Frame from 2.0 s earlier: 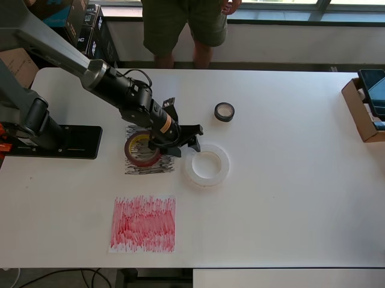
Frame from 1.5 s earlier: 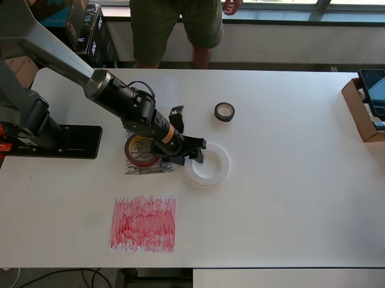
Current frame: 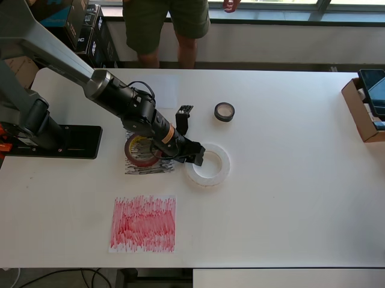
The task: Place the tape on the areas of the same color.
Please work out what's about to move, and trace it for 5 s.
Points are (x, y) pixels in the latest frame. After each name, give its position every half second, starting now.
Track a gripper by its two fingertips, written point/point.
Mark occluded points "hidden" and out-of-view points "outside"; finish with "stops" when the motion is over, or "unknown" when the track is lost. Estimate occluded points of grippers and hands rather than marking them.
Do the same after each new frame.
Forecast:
white tape roll: (208, 164) (209, 165) (209, 165) (211, 166) (216, 169) (216, 167) (207, 163) (211, 159) (220, 157) stops
robot's right gripper: (183, 160)/(194, 161) (182, 159)/(192, 162) (182, 162)/(191, 165) (183, 164)/(186, 165) (189, 163)/(197, 165) (191, 169)/(198, 171) (186, 172)/(187, 173) (186, 166)/(186, 166) (181, 149)/(184, 151) (208, 124)/(215, 125) (234, 92)/(242, 93)

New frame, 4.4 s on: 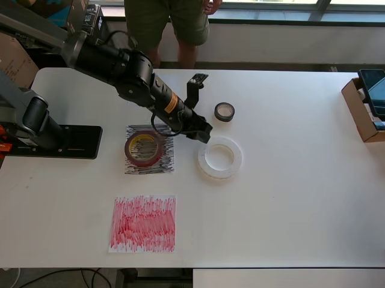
robot's right gripper: (201, 134)/(207, 136) (232, 91)/(240, 92) (217, 116)/(224, 120) (198, 132)/(203, 138) (216, 133)/(221, 138) (215, 141)/(220, 146) (212, 140)/(222, 149) (208, 141)/(219, 151) (203, 142)/(213, 153) (203, 142)/(213, 153) (207, 140)/(217, 150)

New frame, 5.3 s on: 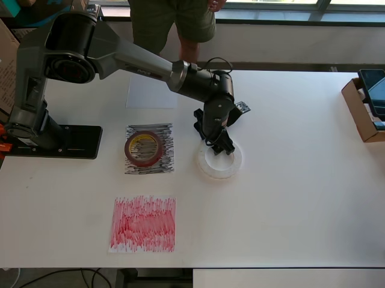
white tape roll: (220, 158) (220, 159) (218, 153) (219, 130) (209, 99) (185, 86) (168, 92) (159, 96) (154, 98) stops
robot's right gripper: (207, 141)/(216, 149) (206, 142)/(210, 146) (200, 143)/(204, 147) (206, 114)/(210, 118) (198, 83)/(202, 86) (167, 74)/(171, 76) (151, 83)/(156, 84) (141, 86)/(145, 87) (138, 92)/(143, 93) (139, 91)/(143, 92) (139, 90)/(146, 92)

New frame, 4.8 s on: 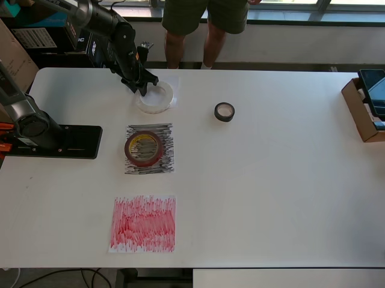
robot's right gripper: (139, 91)/(144, 92) (140, 90)/(149, 92) (137, 76)/(146, 77) (163, 69)/(172, 72) (176, 93)/(184, 99) (149, 106)/(158, 112) (139, 126)/(147, 133) (140, 134)/(149, 139) (134, 128)/(143, 131) (125, 129)/(134, 133) (129, 131)/(138, 135)

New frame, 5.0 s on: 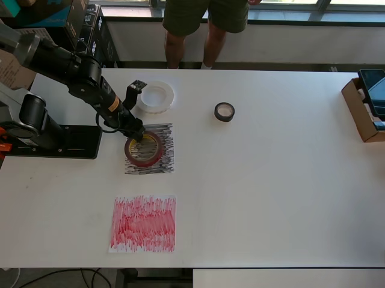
red tape roll: (144, 149) (144, 149) (146, 150) (148, 151) (154, 149) (157, 150) (156, 151) (157, 156) (147, 178) (146, 207) (150, 218)
robot's right gripper: (129, 131)/(138, 135) (134, 132)/(143, 137) (136, 132)/(145, 136) (144, 132)/(152, 136) (142, 134)/(147, 136) (142, 138)/(145, 139) (143, 139)/(145, 141) (148, 137)/(151, 138) (140, 155)/(142, 158) (132, 190)/(134, 193) (142, 199)/(144, 202)

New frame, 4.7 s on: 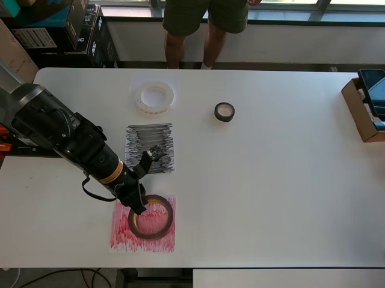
robot's right gripper: (141, 198)/(143, 200) (141, 201)/(143, 204) (141, 200)/(143, 203) (138, 196)/(145, 206) (162, 159)/(172, 164) (189, 112)/(201, 115) (205, 100)/(215, 104) (217, 101)/(227, 104) (213, 107)/(222, 111) (211, 109)/(221, 113) (224, 95)/(235, 98)

